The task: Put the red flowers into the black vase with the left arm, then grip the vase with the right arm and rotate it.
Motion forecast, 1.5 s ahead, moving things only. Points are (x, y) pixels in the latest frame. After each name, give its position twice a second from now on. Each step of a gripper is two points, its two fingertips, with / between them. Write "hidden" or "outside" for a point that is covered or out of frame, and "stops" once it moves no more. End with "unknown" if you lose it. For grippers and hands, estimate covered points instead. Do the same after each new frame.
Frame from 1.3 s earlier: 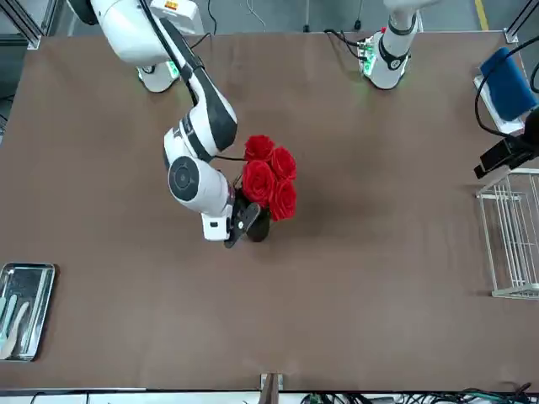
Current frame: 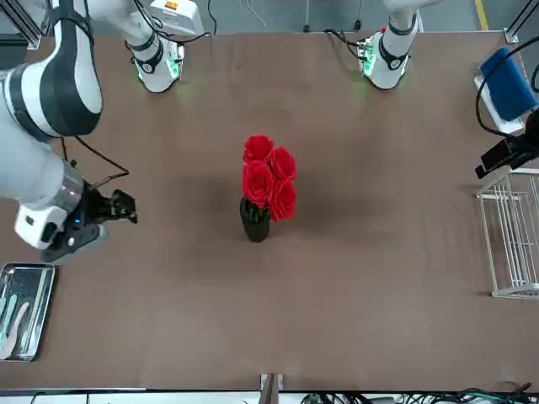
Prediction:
left gripper: (136, 222)/(136, 215) (77, 205)/(79, 197) (44, 183)/(48, 175) (45, 171)/(49, 163)
right gripper: (480, 178)/(476, 169) (480, 175)/(476, 167) (472, 172)/(469, 163) (468, 170)/(465, 161)

